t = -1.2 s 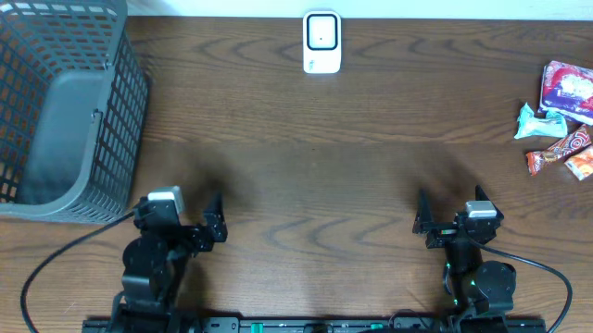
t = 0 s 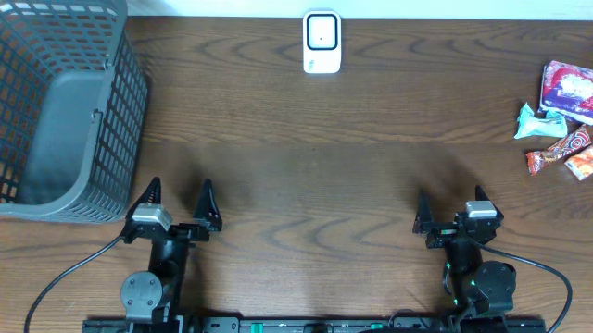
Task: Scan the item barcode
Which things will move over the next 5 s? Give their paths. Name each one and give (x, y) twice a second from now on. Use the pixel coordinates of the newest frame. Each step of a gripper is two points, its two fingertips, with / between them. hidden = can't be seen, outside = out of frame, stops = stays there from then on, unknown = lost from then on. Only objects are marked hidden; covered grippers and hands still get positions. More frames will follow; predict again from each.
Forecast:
robot's left gripper: (159, 178)/(207, 180) (163, 189)/(208, 188) (161, 188)/(209, 189) (156, 188)/(205, 189) stops

